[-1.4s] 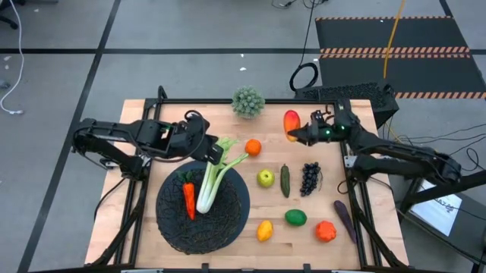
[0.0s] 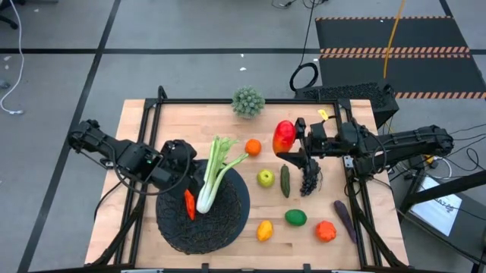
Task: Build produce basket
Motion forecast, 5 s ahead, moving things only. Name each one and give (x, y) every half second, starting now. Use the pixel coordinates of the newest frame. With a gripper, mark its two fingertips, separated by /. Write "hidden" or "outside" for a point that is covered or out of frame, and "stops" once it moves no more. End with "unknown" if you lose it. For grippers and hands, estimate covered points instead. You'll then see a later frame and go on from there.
red-yellow mango: (284, 137) (284, 136) (284, 136) (283, 135) (278, 137) (272, 138) (264, 146) (246, 172) (236, 186) (228, 197) (218, 211)
robot's left gripper: (202, 163)/(203, 164) (202, 163)/(203, 164) (202, 163)/(203, 164) (203, 163)/(203, 164) (203, 163)/(203, 164) (202, 164)/(203, 165) (201, 164)/(202, 165) (205, 170)/(206, 170) (216, 173)/(217, 173) (221, 178)/(222, 178) (207, 178)/(208, 179)
robot's right gripper: (276, 153)/(274, 138) (276, 154)/(275, 137) (276, 153)/(274, 137) (276, 149)/(274, 138) (277, 146)/(273, 141) (276, 142)/(273, 137) (259, 161)/(257, 156) (244, 189)/(243, 181) (236, 202)/(235, 192) (230, 206)/(229, 194) (231, 205)/(231, 191)

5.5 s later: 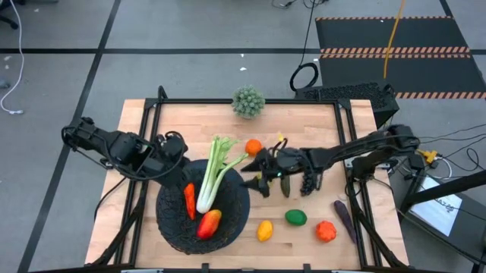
purple eggplant: (345, 221) (345, 221) (345, 221) (345, 221) (346, 221) (347, 221) (335, 218) (314, 204) (297, 184) (281, 162) (278, 151)
small orange pumpkin: (326, 231) (326, 231) (326, 231) (326, 231) (326, 231) (326, 231) (325, 232) (316, 236) stops
robot's left gripper: (189, 159)/(189, 160) (187, 150)/(188, 151) (193, 152)/(193, 153) (194, 143)/(195, 144) (194, 140)/(195, 141) (194, 143)/(195, 144) (197, 141)/(198, 142) (201, 138)/(202, 139) (214, 137)/(216, 139) (239, 141)/(246, 149) (259, 148)/(266, 156)
robot's right gripper: (240, 183)/(241, 170) (268, 160)/(277, 152) (304, 194)/(316, 189) (333, 213)/(346, 205) (335, 213)/(348, 204) (338, 213)/(345, 207) (327, 210)/(332, 206) (311, 194)/(315, 192) (287, 163)/(288, 162) (283, 146)/(282, 143) (280, 143)/(278, 138)

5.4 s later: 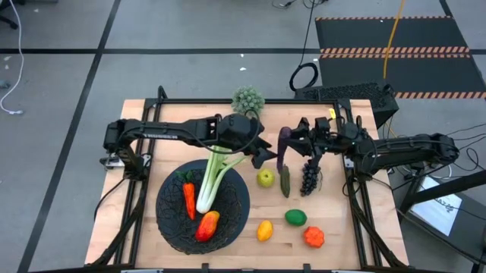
purple eggplant: (283, 148) (280, 150) (281, 149) (282, 150) (281, 146) (281, 146) (253, 144) (240, 150) (239, 162) (235, 175) (232, 188)
robot's left gripper: (271, 145)/(277, 155) (267, 141)/(271, 151) (282, 140)/(286, 150) (285, 143)/(287, 149) (282, 146)/(285, 154) (282, 146)/(283, 150) (249, 143)/(250, 148) (243, 150)/(245, 152) (239, 171)/(242, 171) (231, 197)/(234, 197) (233, 191)/(236, 192)
robot's right gripper: (282, 141)/(280, 135) (281, 142)/(280, 135) (281, 141)/(280, 134) (282, 140)/(280, 134) (282, 138)/(281, 132) (285, 140)/(282, 133) (288, 144)/(285, 138) (286, 148)/(283, 143) (286, 177)/(282, 172) (292, 192)/(287, 187) (297, 201)/(291, 196)

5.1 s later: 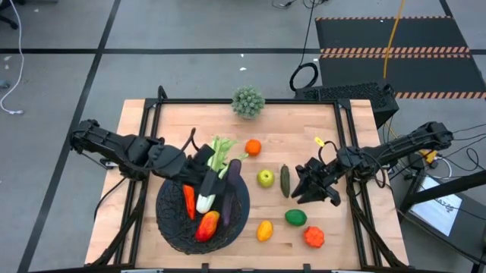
purple eggplant: (231, 190) (231, 187) (230, 181) (231, 180) (232, 191) (227, 200) (221, 208) stops
robot's left gripper: (234, 188)/(237, 190) (237, 179)/(237, 187) (235, 173)/(234, 182) (231, 175)/(234, 182) (234, 194)/(238, 200) (228, 202)/(232, 209) (225, 201)/(234, 213) (229, 178)/(233, 187) (223, 172)/(225, 178) (217, 171)/(219, 177) (217, 172)/(219, 179)
robot's right gripper: (297, 202)/(292, 197) (297, 202)/(292, 197) (292, 197)/(288, 191) (290, 193)/(286, 188) (290, 192)/(286, 187) (295, 200)/(290, 195) (303, 201)/(298, 197) (309, 201)/(306, 200) (299, 196)/(301, 197) (305, 225)/(310, 221) (301, 234)/(306, 220)

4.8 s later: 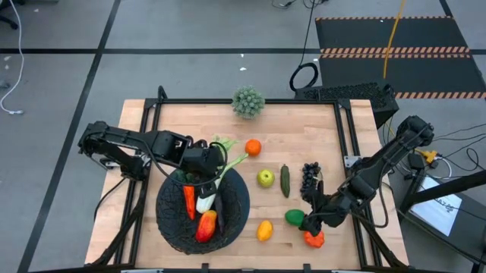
green avocado: (296, 218) (296, 218) (296, 218) (296, 218) (296, 218) (295, 218) (294, 219) (292, 211) (287, 186) (287, 163) (289, 145)
robot's left gripper: (217, 171)/(219, 177) (218, 172)/(221, 178) (223, 178)/(226, 183) (232, 187)/(235, 192) (230, 188)/(233, 193) (230, 186)/(234, 191) (232, 181)/(235, 186) (233, 176)/(237, 181) (235, 168)/(238, 173) (240, 157)/(244, 162) (247, 156)/(249, 162)
robot's right gripper: (300, 229)/(306, 221) (306, 229)/(308, 212) (313, 231)/(309, 212) (307, 234)/(303, 214) (303, 231)/(299, 212) (298, 226)/(295, 208) (297, 228)/(295, 213) (293, 226)/(291, 213) (289, 195)/(285, 184) (288, 169)/(284, 157) (288, 150)/(287, 138)

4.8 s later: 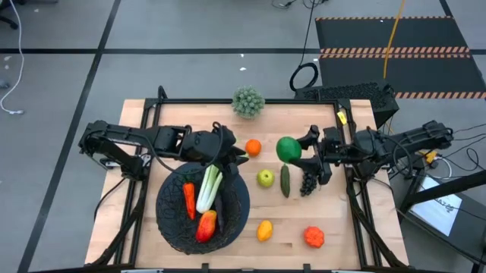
green avocado: (289, 149) (289, 135) (289, 135) (289, 135) (289, 135) (288, 137) (285, 142) (276, 152) (269, 159) (268, 158) (268, 152)
robot's left gripper: (246, 153)/(248, 159) (247, 160)/(248, 166) (247, 160)/(248, 166) (246, 159)/(249, 165) (246, 162)/(248, 169) (246, 159)/(248, 166) (246, 159)/(248, 166) (246, 157)/(249, 165) (252, 146)/(264, 153) (258, 150)/(272, 154) (263, 155)/(277, 157)
robot's right gripper: (289, 159)/(286, 144) (289, 138)/(287, 136) (290, 135)/(287, 138) (290, 136)/(287, 138) (288, 142)/(288, 133) (286, 146)/(289, 129) (285, 151)/(288, 133) (279, 155)/(282, 139) (266, 169)/(269, 153) (267, 166)/(270, 150) (267, 160)/(271, 144)

